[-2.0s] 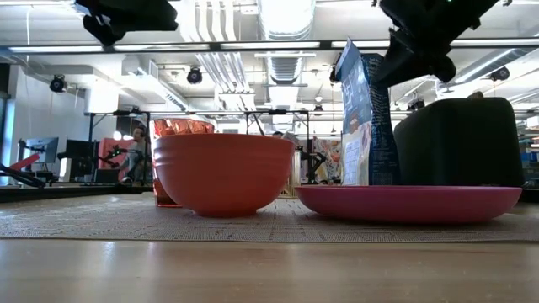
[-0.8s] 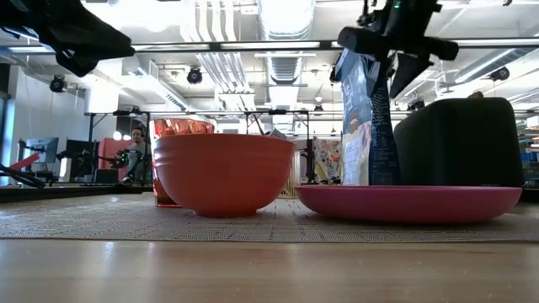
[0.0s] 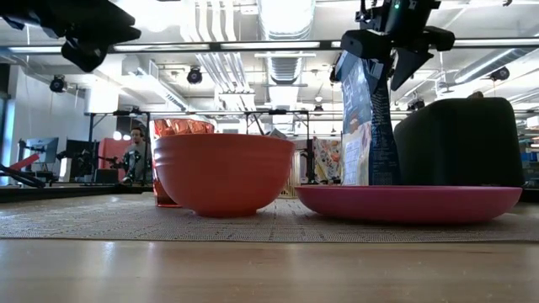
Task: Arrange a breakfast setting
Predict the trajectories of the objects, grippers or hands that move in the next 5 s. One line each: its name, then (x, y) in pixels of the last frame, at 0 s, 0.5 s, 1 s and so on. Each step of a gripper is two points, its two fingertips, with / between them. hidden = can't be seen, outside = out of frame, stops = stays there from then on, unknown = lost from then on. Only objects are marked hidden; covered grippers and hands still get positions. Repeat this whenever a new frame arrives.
blue Frosted Flakes cereal bag: (367, 124) (367, 124) (367, 124) (367, 124) (366, 124) (365, 124) (365, 124) (365, 124) (364, 123) (360, 119) (356, 115)
robot's left gripper: (138, 31)/(134, 21) (133, 19)/(127, 7) (127, 20)/(121, 9) (127, 19)/(121, 7) (128, 19)/(121, 8) (128, 19)/(122, 8) (128, 19)/(121, 8) (128, 19)/(121, 8) (127, 20)/(121, 9) (127, 23)/(120, 13) (127, 27)/(121, 17)
robot's right gripper: (379, 91)/(397, 87) (379, 96)/(404, 90) (376, 111)/(407, 101) (373, 125)/(404, 117) (365, 130)/(395, 122) (359, 127)/(389, 120) (362, 129)/(389, 122) (369, 130)/(383, 127) (373, 132)/(376, 131) (370, 130)/(371, 130) (363, 107)/(364, 106)

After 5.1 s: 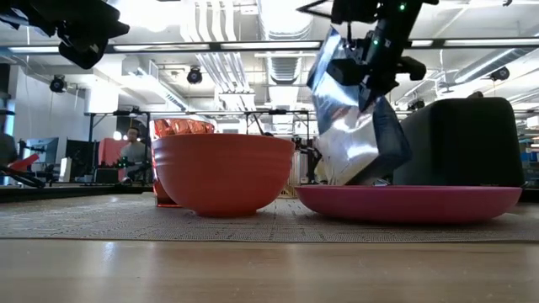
blue Frosted Flakes cereal bag: (355, 114) (356, 85) (392, 42) (392, 20) (358, 12) (324, 4) (296, 0) (284, 0) (265, 0) (240, 0) (232, 0)
robot's left gripper: (126, 26)/(120, 16) (125, 17)/(118, 5) (118, 0)/outside outside outside (111, 2)/outside (111, 3)/outside (110, 9)/(106, 1) (110, 8)/(105, 0) (109, 11)/(104, 4) (108, 13)/(104, 5)
robot's right gripper: (367, 107)/(367, 107) (366, 78)/(367, 78) (401, 7)/(401, 8) outside outside outside outside outside outside outside outside

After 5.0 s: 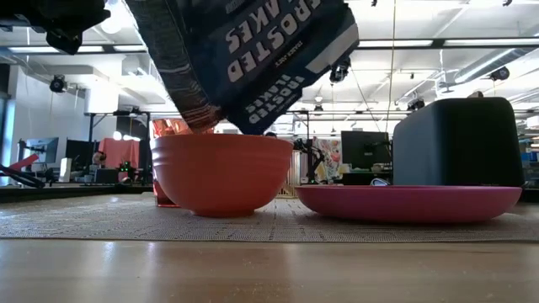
robot's left gripper: (108, 13)/(104, 5) (108, 15)/(104, 7) (108, 18)/(103, 11) (108, 21)/(103, 13) (108, 22)/(103, 15) stops

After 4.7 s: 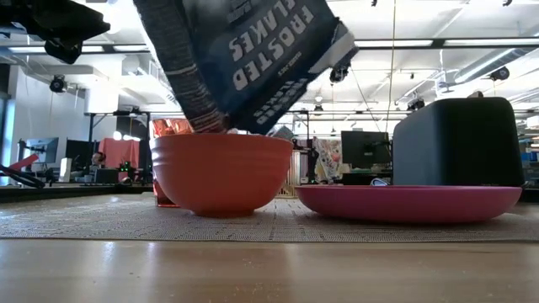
blue Frosted Flakes cereal bag: (232, 0) (226, 0) (226, 0) (217, 0) (237, 0) (259, 0) (292, 0) (336, 0) (302, 0) (247, 0) (230, 7)
robot's left gripper: (108, 25)/(103, 18) (108, 26)/(103, 18) (108, 26)/(103, 18) (108, 26)/(103, 19) (108, 26)/(103, 19) (108, 26)/(103, 19) (108, 26)/(103, 18) (105, 21)/(99, 12) (106, 16)/outside (131, 3)/outside (138, 1)/outside

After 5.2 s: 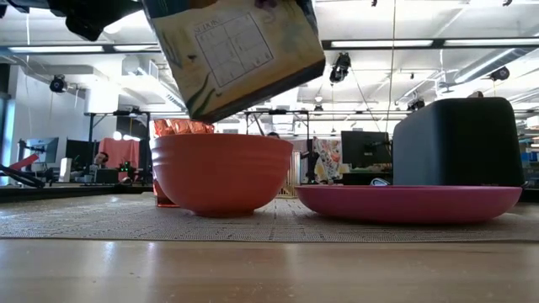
blue Frosted Flakes cereal bag: (227, 10) (232, 0) (231, 0) (237, 0) (234, 0) (226, 0) (222, 0) (223, 0) (221, 0) (217, 0) (193, 1)
robot's left gripper: (140, 6)/outside (141, 2)/outside outside outside outside outside outside outside outside outside outside

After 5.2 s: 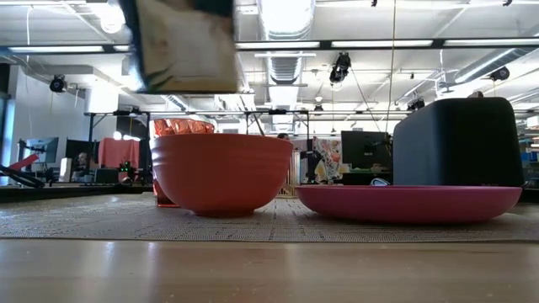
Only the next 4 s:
blue Frosted Flakes cereal bag: (179, 2) (145, 49) (116, 114) (108, 120) (106, 122) (111, 123) stops
robot's left gripper: outside (120, 19)/(122, 18) (103, 80)/(105, 79) (94, 99)/(97, 99) (96, 102)/(99, 103) (99, 98)/(112, 101) (90, 108)/(104, 112) (80, 90)/(90, 92) (61, 80)/(68, 76)
robot's right gripper: outside outside outside outside outside outside outside (335, 12)/(346, 22) (338, 13)/(348, 22)

